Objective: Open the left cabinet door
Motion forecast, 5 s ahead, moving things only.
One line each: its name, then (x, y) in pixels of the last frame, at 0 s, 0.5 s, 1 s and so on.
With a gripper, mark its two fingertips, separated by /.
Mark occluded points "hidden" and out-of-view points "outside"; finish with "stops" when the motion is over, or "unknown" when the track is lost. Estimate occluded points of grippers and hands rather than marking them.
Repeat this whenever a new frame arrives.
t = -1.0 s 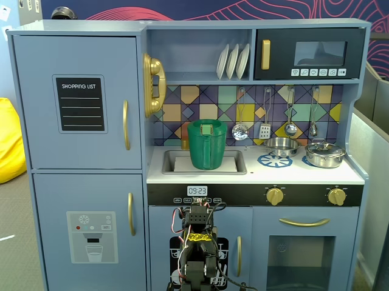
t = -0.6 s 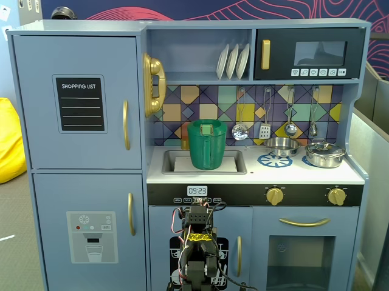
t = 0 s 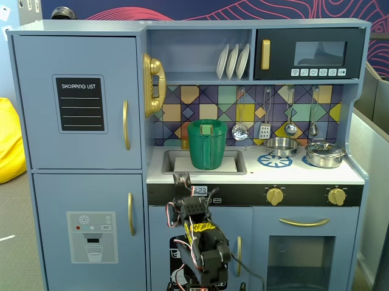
blue cabinet door with shopping list: (80, 102) (80, 102) (80, 102) (80, 102) (80, 103) (76, 107) (76, 107) (77, 107) (74, 109) (66, 112) (60, 115)
gripper: (183, 224)/(183, 225) (158, 161)/(157, 161) (138, 129)/(129, 131) (135, 124)/(126, 125) (119, 126)/(111, 128) (95, 138)/(89, 143) (120, 135)/(114, 140) (154, 133)/(148, 136) (134, 142)/(129, 145) (110, 143)/(106, 147) (191, 184)/(188, 185)

